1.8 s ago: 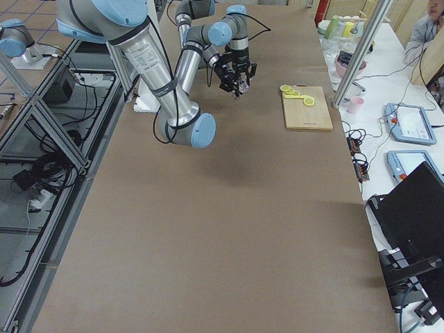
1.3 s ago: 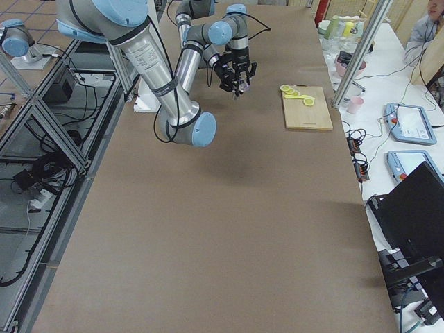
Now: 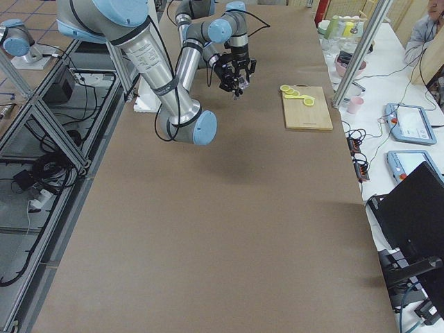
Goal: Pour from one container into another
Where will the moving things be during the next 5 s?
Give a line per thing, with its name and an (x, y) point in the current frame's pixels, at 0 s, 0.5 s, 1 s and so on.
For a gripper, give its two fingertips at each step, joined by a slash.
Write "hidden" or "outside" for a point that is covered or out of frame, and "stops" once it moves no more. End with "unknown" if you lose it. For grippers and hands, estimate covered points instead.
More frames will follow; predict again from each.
small clear glass cup: (243, 83) (243, 81) (249, 79) (255, 81) (262, 89) (269, 98) (276, 108) (283, 119) (281, 128) (280, 134) hidden
metal jigger: (237, 92) (237, 92) (237, 92) (240, 90) (246, 87) (252, 81) (260, 72) (268, 63) (269, 61) stops
robot's left gripper: (242, 94)/(239, 96) (243, 94)/(240, 95) (243, 94)/(240, 96) (243, 94)/(240, 95) (251, 89)/(248, 91) (260, 83)/(257, 85) (270, 73)/(267, 75) (274, 66)/(272, 68) (277, 65)/(275, 67) (274, 61)/(272, 64) (274, 61)/(271, 64)
robot's right gripper: (238, 86)/(248, 83) (239, 84)/(248, 82) (244, 81)/(253, 79) (251, 83)/(261, 81) (258, 93)/(269, 91) (264, 103)/(276, 103) (272, 111)/(284, 112) (279, 117)/(291, 120) (281, 122)/(293, 126) (275, 133)/(286, 137) (266, 139)/(275, 144)

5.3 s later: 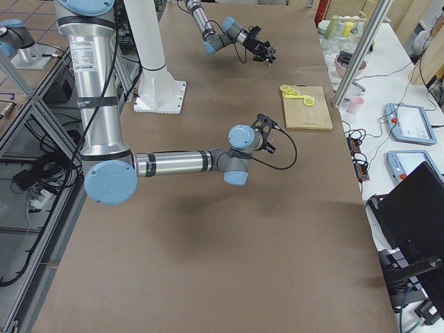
metal jigger: (270, 57) (273, 52) (275, 47) (272, 43) (270, 41) (268, 43) (265, 44) (263, 48) (262, 53) (262, 56) (262, 58)
robot's left gripper: (276, 59)/(274, 61) (279, 52)/(278, 55) (279, 50)/(278, 52) (278, 42)/(277, 45) (274, 41)/(274, 44) (271, 40)/(272, 42) (269, 44)/(270, 45) (267, 49)/(268, 51) (266, 53)/(268, 54) (266, 56)/(267, 58) (266, 58)/(267, 60)
robot's right gripper: (262, 142)/(271, 147) (255, 150)/(264, 154) (252, 155)/(262, 158) (251, 158)/(260, 160) (250, 157)/(260, 160) (250, 157)/(259, 160) (247, 160)/(256, 163) (245, 161)/(254, 164) (246, 160)/(255, 163) (244, 159)/(258, 163) (243, 158)/(260, 163)

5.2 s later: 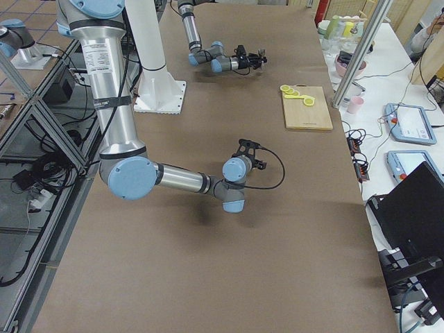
robot's left gripper: (266, 58)/(267, 60) (267, 59)/(268, 61) (267, 60)/(268, 62) (267, 60)/(268, 62) (267, 60)/(268, 62) (267, 61)/(268, 63) (266, 61)/(268, 63) (265, 60)/(267, 64) (264, 60)/(267, 66) (261, 59)/(265, 68) (258, 61)/(262, 70)
robot's right gripper: (244, 157)/(261, 162) (250, 148)/(268, 154) (255, 143)/(273, 152) (262, 151)/(278, 163) (265, 170)/(277, 186) (255, 199)/(256, 222) (246, 219)/(241, 243) (247, 219)/(242, 243) stops

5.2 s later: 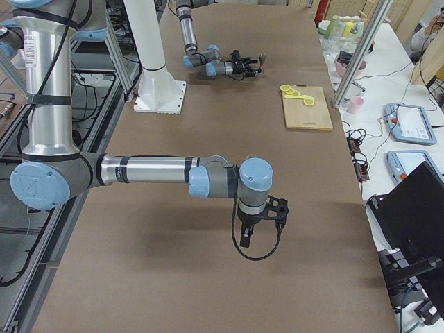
robot's left gripper: (257, 62)/(261, 71) (256, 62)/(259, 71) (251, 58)/(254, 67) (245, 56)/(247, 65) (244, 49)/(245, 57) (245, 40)/(245, 51) (253, 39)/(252, 51) (275, 28)/(272, 42) (290, 21)/(285, 34) (289, 19)/(284, 29) (279, 14)/(277, 22)

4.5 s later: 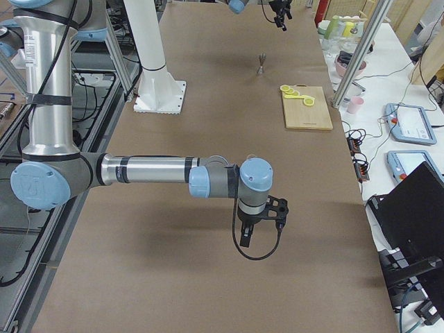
robot's left gripper: (289, 19)/(284, 29) (279, 14)/(277, 22) (267, 8)/(268, 15) (253, 2)/(254, 7) (244, 3)/(245, 8) (243, 2)/(245, 7) outside/(244, 5) outside/(240, 5) stops

